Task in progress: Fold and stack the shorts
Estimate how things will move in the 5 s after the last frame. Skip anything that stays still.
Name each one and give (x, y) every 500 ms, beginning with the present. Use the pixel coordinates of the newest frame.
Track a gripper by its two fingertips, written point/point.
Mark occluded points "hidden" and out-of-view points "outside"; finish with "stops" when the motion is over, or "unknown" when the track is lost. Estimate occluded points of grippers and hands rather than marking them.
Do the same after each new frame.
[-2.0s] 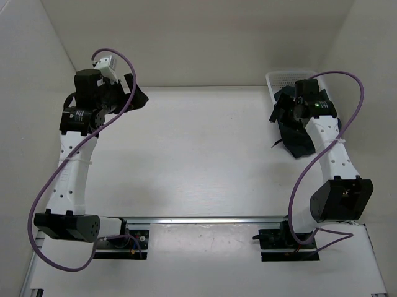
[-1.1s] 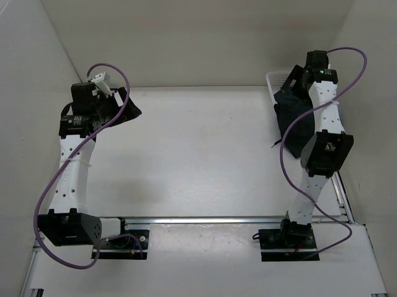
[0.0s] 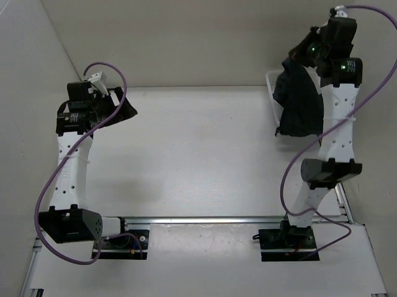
dark shorts: (300, 102) (209, 140) (189, 152) (188, 153) (189, 153) (192, 149) (195, 145) (198, 143) (198, 144) (197, 141) (187, 138)
robot's left gripper: (117, 118)/(135, 111) (98, 117)/(116, 106) (126, 149)/(142, 140) (156, 190)/(172, 181) (168, 187)/(168, 187) (128, 95)/(128, 95) (159, 111)/(163, 110) (159, 130)/(174, 125) (141, 169)/(155, 157) (156, 156)/(156, 156) (139, 113)/(139, 113)
robot's right gripper: (289, 52)/(289, 52) (212, 97)/(212, 97) (225, 141)/(242, 142) (210, 156)/(228, 157) (218, 149)/(218, 149) (205, 77)/(205, 77) (237, 75)/(238, 75) (258, 117)/(265, 120) (229, 180)/(245, 185) (226, 170)/(226, 170) (231, 135)/(238, 135)

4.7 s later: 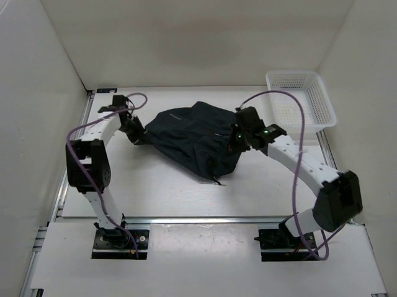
dark shorts: (198, 137) (177, 138) (162, 139) (164, 140) (163, 144) (161, 147) (161, 148) (163, 151) (184, 159) (190, 159) (189, 159)
robot's left gripper: (151, 142)/(151, 142) (142, 118)/(142, 118) (140, 126)/(140, 126) (137, 127)/(137, 127) (126, 131)/(126, 131) (128, 149)/(128, 149) (126, 148)/(126, 148) (120, 145)/(120, 145) (126, 136)/(140, 127) (127, 149)/(140, 141) (136, 159)/(139, 157)
robot's right gripper: (228, 148)/(228, 148) (204, 160)/(217, 157) (169, 177)/(182, 171) (167, 176)/(167, 176) (225, 126)/(225, 126) (181, 188)/(192, 181) (170, 184)/(171, 184) (210, 147)/(210, 147) (231, 128)/(240, 128) (237, 136)/(247, 138) (231, 152)/(241, 155)

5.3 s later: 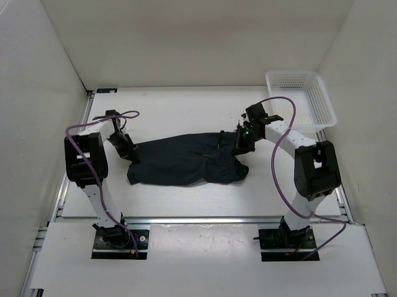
dark shorts: (188, 160) (189, 159) (189, 160) (189, 159) (191, 146) (202, 101) (207, 161) (206, 161) (205, 161) (203, 159) (204, 152)
robot's left gripper: (139, 161)/(139, 161) (122, 165)/(135, 154) (137, 168)/(139, 166) (136, 166)/(136, 166) (130, 138)/(130, 138) (118, 88)/(118, 88) (132, 165)/(139, 158) (141, 187)/(155, 175) (149, 171)/(163, 162) (162, 170)/(162, 170) (156, 147)/(156, 147)
robot's right gripper: (232, 154)/(232, 154) (233, 148)/(233, 148) (229, 149)/(239, 152) (233, 153)/(234, 153) (231, 131)/(231, 131) (253, 81)/(253, 81) (263, 162)/(270, 164) (253, 183)/(258, 188) (252, 180)/(260, 186) (250, 180)/(250, 180) (250, 143)/(250, 143)

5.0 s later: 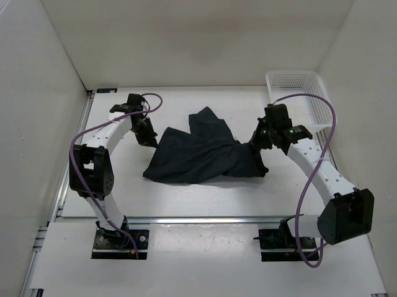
dark shorts: (203, 152) (205, 158) (205, 158) (205, 158) (205, 158) (205, 158) (207, 156) (210, 152) (194, 127) (172, 123) (170, 130)
robot's left gripper: (158, 147)/(158, 147) (150, 174)/(165, 169) (160, 180)/(160, 180) (146, 168)/(164, 163) (156, 175)/(156, 175) (142, 173)/(155, 169) (154, 176)/(157, 175) (155, 162)/(155, 162) (140, 75)/(140, 75) (139, 125)/(139, 125) (130, 140)/(130, 140)
robot's right gripper: (250, 143)/(250, 143) (259, 178)/(259, 178) (259, 179)/(259, 179) (259, 177)/(259, 177) (259, 177)/(259, 177) (259, 177)/(259, 177) (259, 177)/(259, 177) (260, 171)/(260, 171) (269, 74)/(269, 74) (250, 133)/(250, 133) (203, 125)/(216, 125)

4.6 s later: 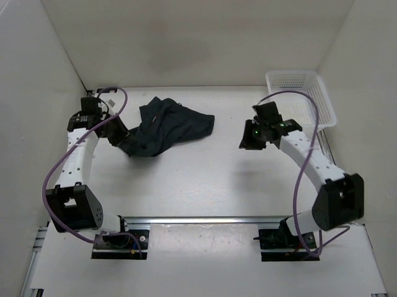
dark shorts: (166, 126) (171, 132) (178, 139) (198, 157) (197, 157) (197, 155) (190, 119) (192, 99) (192, 139) stops
robot's left gripper: (137, 140)/(137, 140) (129, 140)/(129, 140) (129, 155)/(129, 155) (137, 171)/(137, 171) (136, 168)/(136, 168) (135, 168)/(135, 168) (122, 104)/(122, 104) (124, 143)/(133, 135) (132, 172)/(140, 165) (136, 190)/(147, 176) (144, 179)/(144, 179)
robot's right gripper: (240, 146)/(245, 147) (197, 125)/(210, 126) (226, 154)/(226, 154) (226, 144)/(240, 145) (205, 128)/(215, 130) (212, 133)/(212, 133) (230, 74)/(230, 74) (242, 120)/(244, 120) (260, 172)/(264, 174) (236, 174)/(249, 181) (234, 168)/(239, 171)

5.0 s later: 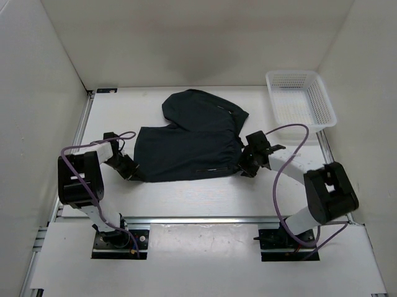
dark shorts: (192, 139) (199, 145) (206, 151) (210, 154) (209, 155) (205, 161) (199, 176) (198, 178) stops
robot's left gripper: (144, 179)/(144, 179) (136, 124)/(136, 124) (141, 175)/(146, 170) (138, 138)/(145, 134) (152, 148)/(166, 143) (151, 164)/(157, 162) (141, 147)/(157, 140) (160, 144)/(173, 140) (175, 137)/(175, 137) (181, 112)/(184, 112) (170, 129)/(177, 127)
robot's right gripper: (234, 169)/(241, 173) (237, 110)/(237, 110) (255, 160)/(258, 161) (259, 156)/(263, 157) (245, 141)/(255, 144) (237, 163)/(239, 164) (238, 164)/(255, 166) (252, 154)/(261, 156) (248, 159)/(248, 159) (255, 152)/(255, 152) (254, 157)/(256, 157)

